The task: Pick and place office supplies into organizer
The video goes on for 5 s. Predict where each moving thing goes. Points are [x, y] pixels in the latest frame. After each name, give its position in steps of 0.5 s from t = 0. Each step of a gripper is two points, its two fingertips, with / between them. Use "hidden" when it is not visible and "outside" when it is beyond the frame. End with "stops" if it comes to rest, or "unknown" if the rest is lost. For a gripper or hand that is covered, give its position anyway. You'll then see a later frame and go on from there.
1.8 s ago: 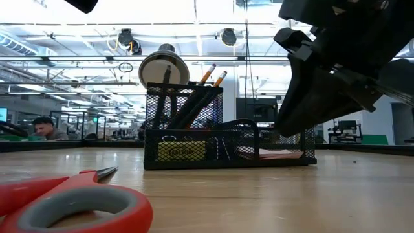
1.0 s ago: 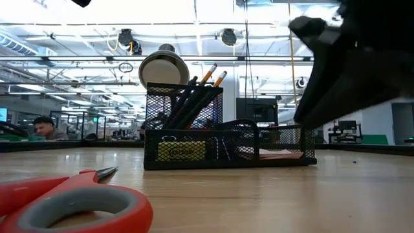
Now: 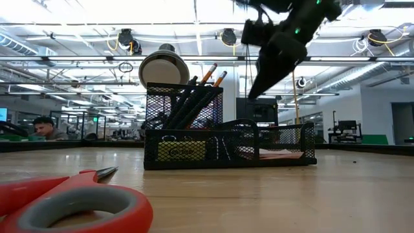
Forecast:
red-handled scissors: [68, 202] [68, 202] [68, 202] [68, 202] [68, 202] [68, 202] [68, 202] [68, 202] [67, 202] [58, 204] [63, 183]
robot's left gripper: outside outside outside outside outside outside outside [132, 56]/[26, 43] [109, 167]/outside outside outside
robot's right gripper: [247, 91]/[247, 91] [253, 109]/[253, 109] [271, 124]/[271, 124] [273, 123]/[273, 123] [266, 58]/[266, 58] outside outside outside outside stops

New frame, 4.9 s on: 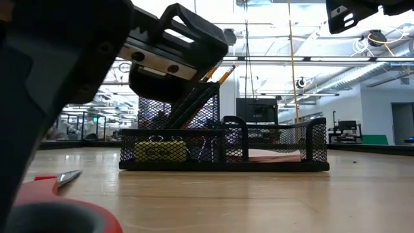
red-handled scissors: [47, 207] [127, 87] [176, 14] hidden hidden [208, 19] [204, 52] [204, 72] [206, 76] [208, 75] [219, 78]
black mesh desk organizer: [215, 136] [228, 136] [236, 136] stops
black pen: [175, 109] [187, 110] [194, 111] [194, 111] [194, 111] [194, 111] [194, 111] [195, 111] [196, 111] [197, 111] [203, 112]
robot's left gripper: outside [178, 128]/[172, 130] outside outside outside outside [216, 16]/[217, 15] [221, 52]/[222, 51] [221, 60]/[223, 57] [223, 61]/[226, 58] [221, 70]/[231, 62]

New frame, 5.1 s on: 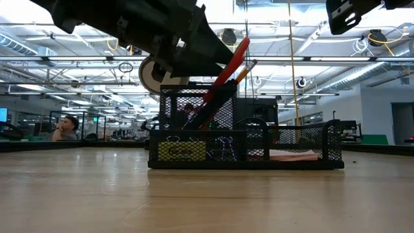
robot's left gripper: [223, 70]/[233, 60] [214, 41]/[222, 28] [165, 32]/[164, 29] [183, 136]/[183, 136] [185, 144]/[185, 144] outside outside [111, 9]/[111, 9] [98, 41]/[98, 41] [95, 56]/[95, 56] [95, 61]/[94, 60]
robot's right gripper: outside outside [336, 0]/[336, 0] [318, 38]/[318, 38] [318, 40]/[318, 40] outside [313, 10]/[313, 10] [312, 42]/[312, 42] [320, 44]/[320, 44] [321, 41]/[321, 41] [321, 41]/[321, 41]

